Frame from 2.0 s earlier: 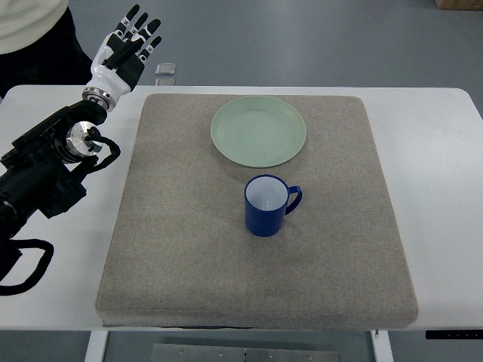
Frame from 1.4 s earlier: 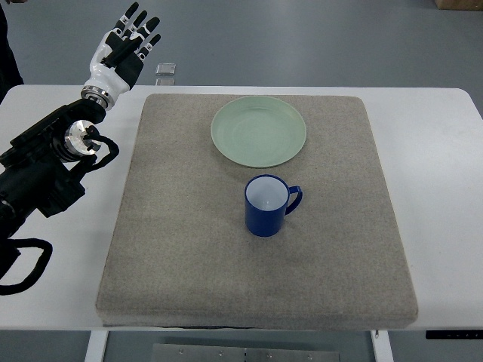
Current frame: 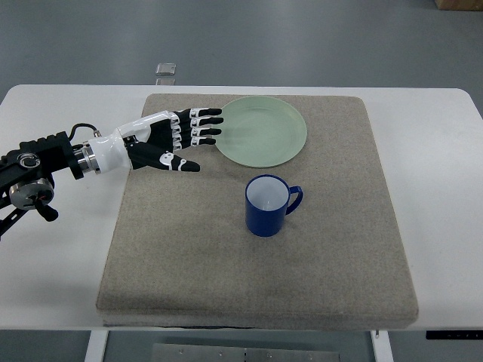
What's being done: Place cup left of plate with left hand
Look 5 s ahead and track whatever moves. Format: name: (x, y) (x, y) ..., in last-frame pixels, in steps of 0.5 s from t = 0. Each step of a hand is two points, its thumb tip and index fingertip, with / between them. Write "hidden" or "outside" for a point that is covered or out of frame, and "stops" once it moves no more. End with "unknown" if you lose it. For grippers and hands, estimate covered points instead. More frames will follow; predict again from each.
blue mug with white interior: (269, 205) (269, 205) (269, 205) (269, 205) (269, 205) (269, 205) (269, 205) (269, 205) (269, 204) (269, 202) (260, 185)
black and white robot hand: (198, 167)/(220, 112) (218, 191)/(244, 137) (232, 205)/(258, 151) (240, 211)/(264, 156) (246, 217)/(271, 162) (256, 221)/(280, 167) (262, 224)/(287, 171) (266, 222)/(290, 172) (270, 219)/(292, 176) (273, 213)/(293, 177) (268, 192)/(282, 160)

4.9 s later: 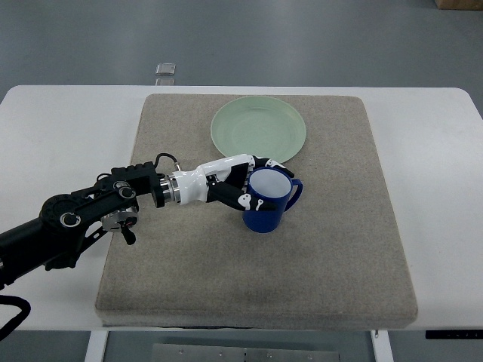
blue mug with white interior: (269, 199) (236, 147) (206, 115) (180, 113) (166, 118) (163, 119) (163, 116) (164, 116) (164, 119) stops
black and white robot hand: (275, 207)/(293, 176) (246, 150)/(254, 117) (219, 116)/(219, 83) (195, 113)/(191, 81) (183, 118)/(175, 87) (180, 118)/(172, 88) (180, 113)/(171, 84) (181, 115)/(170, 82) (164, 95)/(146, 62) (139, 62)/(111, 31) (118, 20)/(81, 4)

